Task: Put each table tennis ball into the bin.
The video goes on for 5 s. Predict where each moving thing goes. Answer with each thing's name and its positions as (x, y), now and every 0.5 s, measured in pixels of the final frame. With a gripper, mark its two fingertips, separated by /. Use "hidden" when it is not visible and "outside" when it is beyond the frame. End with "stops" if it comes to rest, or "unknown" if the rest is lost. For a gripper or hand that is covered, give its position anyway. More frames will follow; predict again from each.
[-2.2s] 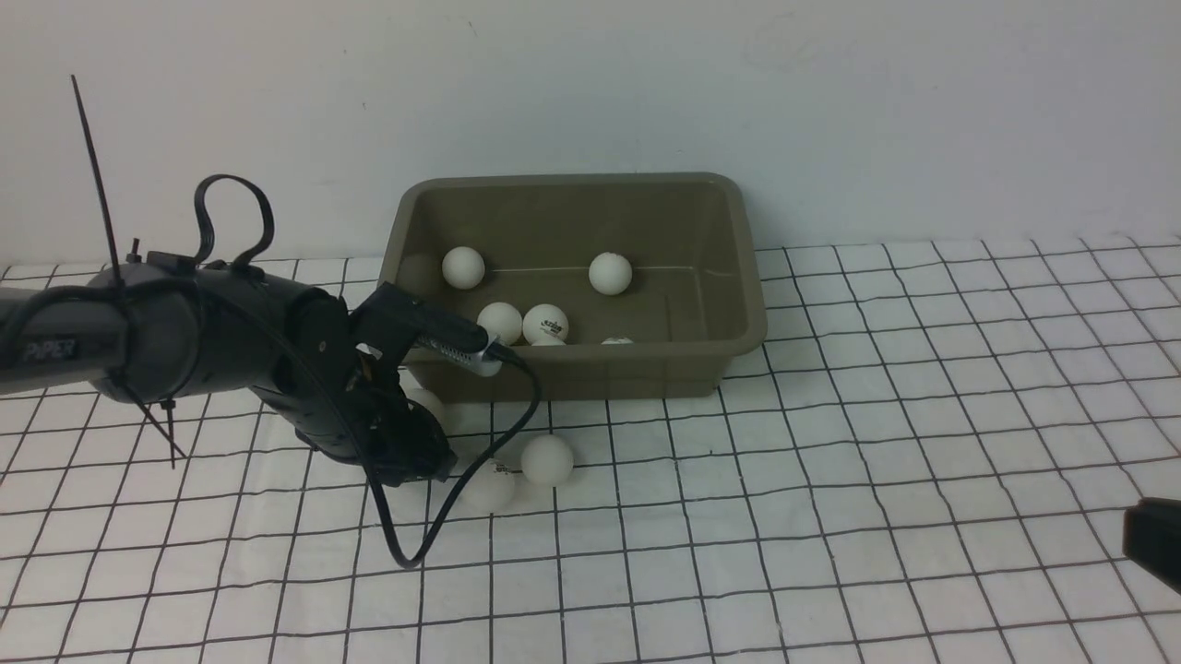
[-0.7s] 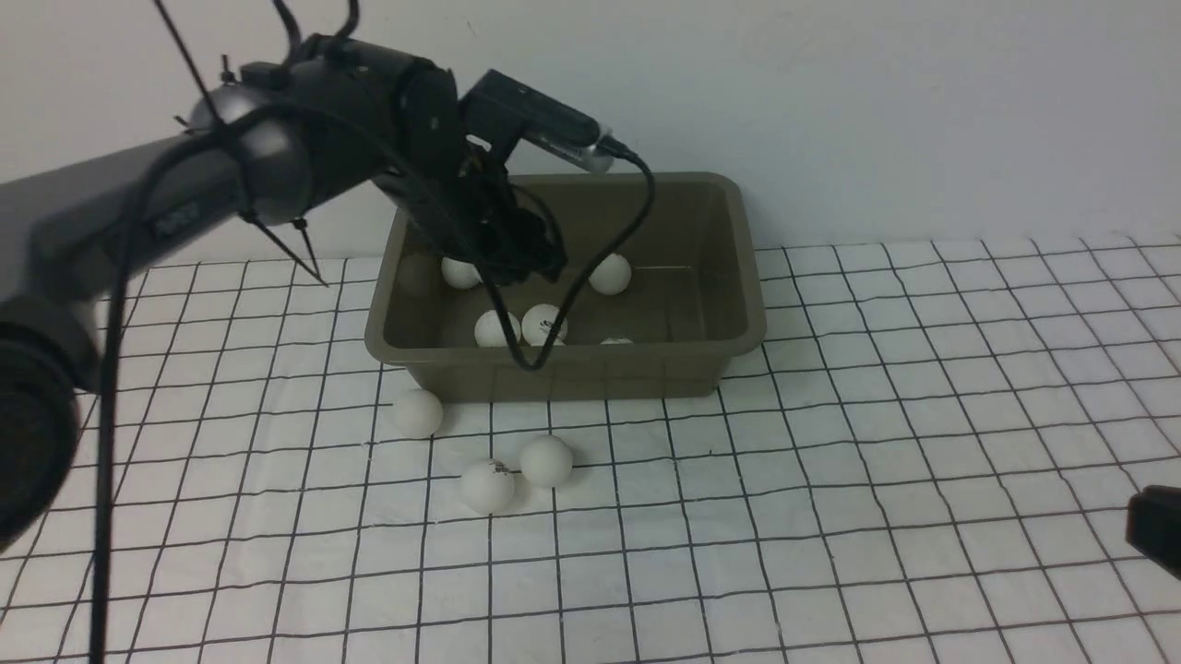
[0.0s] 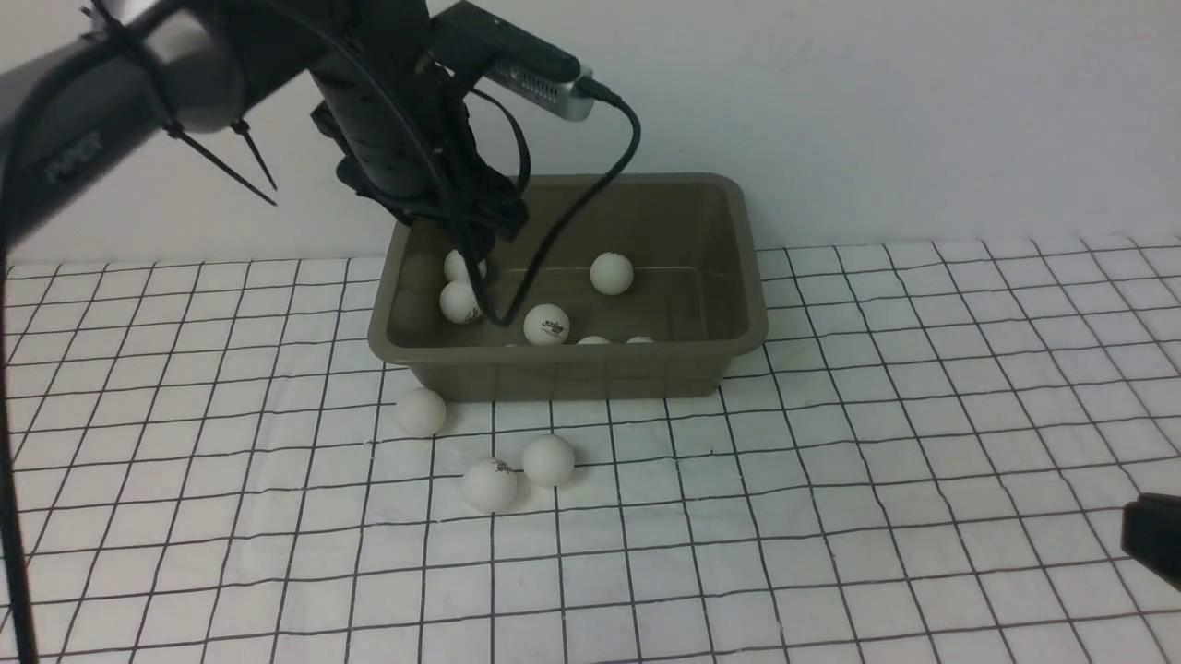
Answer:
white table tennis ball: (461, 301) (464, 313) (466, 325) (467, 330) (467, 329) (467, 327) (467, 325) (467, 326) (467, 328) (467, 325) hidden
robot's left gripper: (428, 215)/(483, 249) (363, 340)/(417, 371) (480, 441)/(529, 469) (481, 452)/(525, 483) (482, 462)/(525, 493) (481, 479)/(516, 506) (440, 378)/(479, 408) (498, 275)/(532, 306) (517, 269)/(557, 306) (463, 272)/(516, 299) (526, 383)/(579, 413)

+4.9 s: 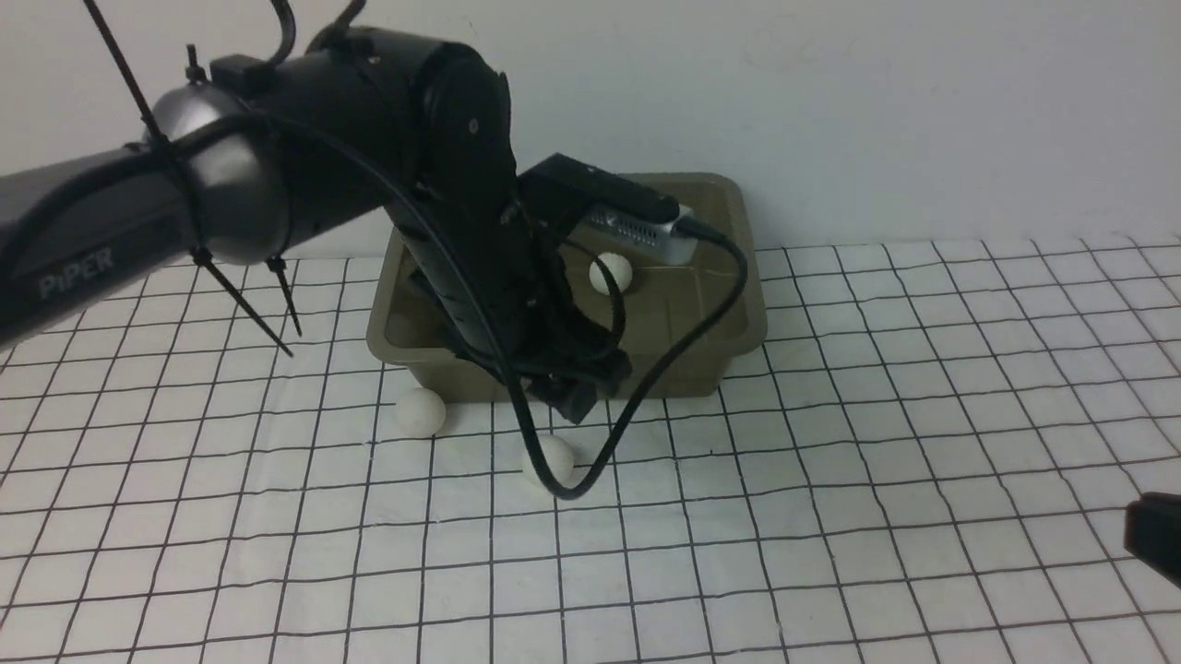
white table tennis ball: (546, 461) (546, 461) (546, 461) (546, 461) (545, 462) (538, 447) (525, 348) hidden hidden (502, 280) (518, 269)
white table tennis ball: hidden (603, 356) (603, 356) (603, 356) (603, 356) (603, 356) (603, 356) (603, 356) (610, 356) (621, 356) (628, 356)
robot's left gripper: (526, 375)/(580, 405) (546, 415)/(593, 444) (540, 437)/(585, 467) (539, 435)/(583, 465) (539, 442)/(584, 472) (531, 451)/(567, 477) (501, 372)/(542, 401) (541, 281)/(579, 308) (545, 259)/(583, 287) (549, 239)/(597, 277) (413, 203)/(466, 234)
robot's right gripper: (1137, 523)/(1138, 522) (1133, 525)/(1134, 524) (1132, 527)/(1133, 526) (1132, 527)/(1133, 526) (1132, 527)/(1133, 526) (1132, 527)/(1133, 526) (1139, 505)/(1140, 504) stops

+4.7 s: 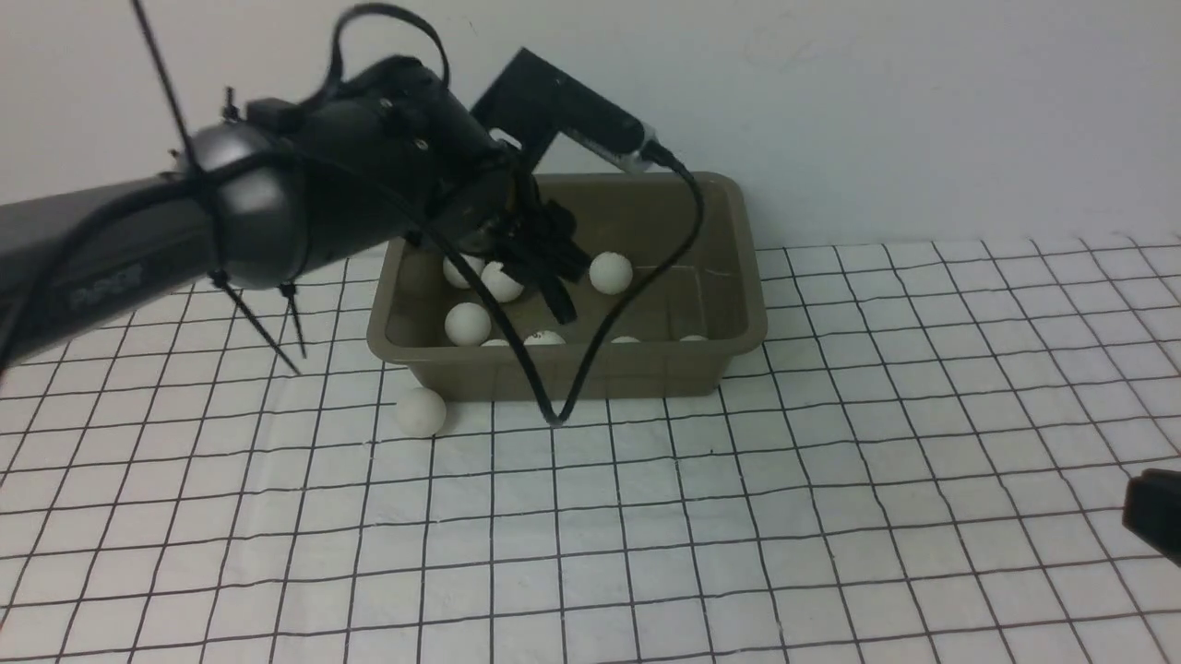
white table tennis ball: (502, 280) (531, 268) (559, 273) (571, 273) stops
robot's left gripper: (498, 217)/(553, 254) (324, 290)/(379, 317) (303, 433)/(353, 462) (334, 441)/(399, 473) (391, 374)/(456, 403) (387, 379)/(452, 405) (405, 412)/(469, 434) (418, 424)/(456, 437) (415, 423)/(454, 435) (358, 444)/(402, 457) (382, 249)/(430, 260)
robot's right gripper: (1138, 498)/(1138, 498) (1146, 497)/(1147, 497) (1146, 502)/(1147, 501) (1148, 510)/(1149, 509) (1145, 521)/(1146, 520) (1137, 522)/(1138, 521) (1133, 523)/(1134, 522) (1130, 523)/(1131, 523) (1128, 524)/(1128, 523) (1128, 524)/(1128, 523) (1131, 512)/(1132, 511)

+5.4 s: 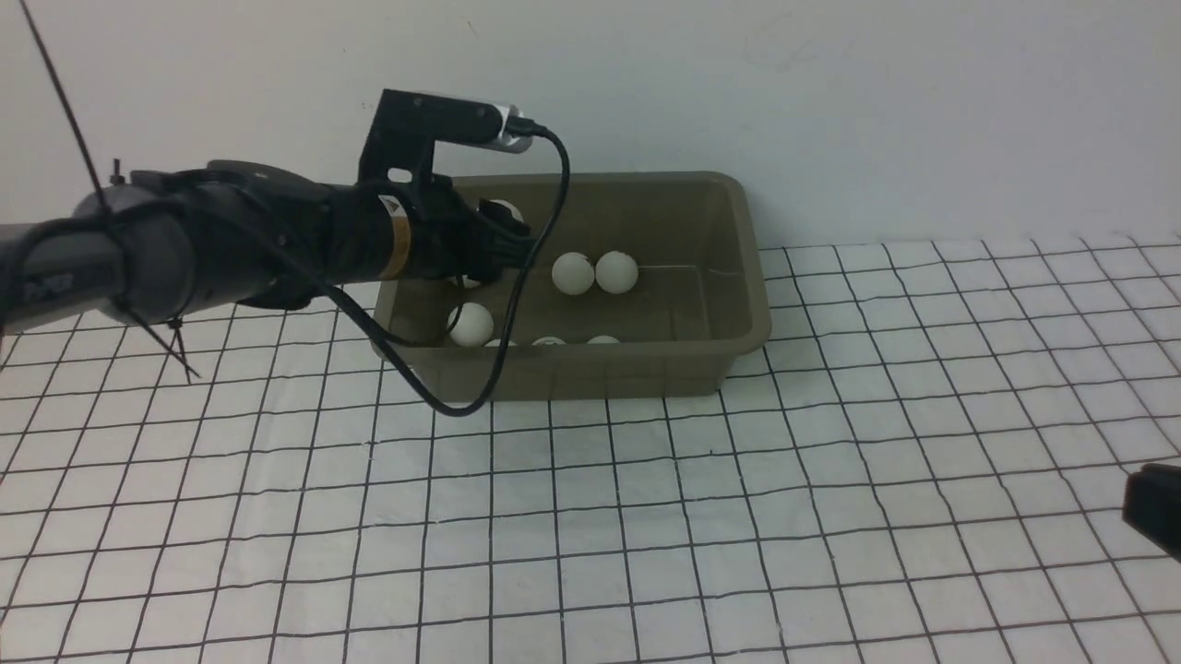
white table tennis ball: (500, 223) (518, 277) (531, 325) stops
robot's left gripper: (481, 238)/(521, 246) (485, 263)/(537, 285) (493, 88)/(499, 90) (513, 16)/(513, 16) (282, 20)/(282, 20) outside outside outside outside outside outside
robot's right gripper: (1137, 493)/(1138, 492) (1137, 492)/(1138, 492) (1176, 425)/(1177, 424) (1146, 501)/(1147, 501) (1138, 528)/(1140, 527) (1139, 528)/(1140, 527) (1138, 530)/(1140, 529) (1135, 548)/(1136, 547) stops

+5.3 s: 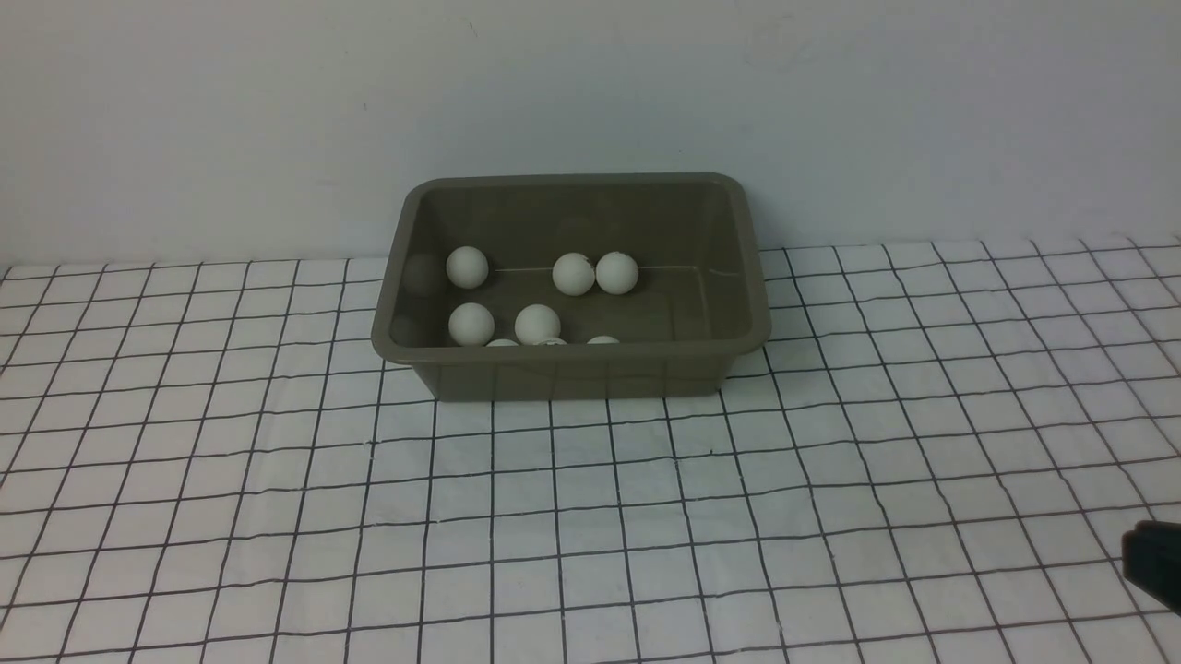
robot's left gripper: outside outside (44, 646)/(44, 646) outside stops
robot's right gripper: (1134, 551)/(1135, 550) (1134, 551)/(1136, 550) (1134, 551)/(1136, 550) (1134, 551)/(1136, 550) (1134, 551)/(1136, 550) outside outside outside stops

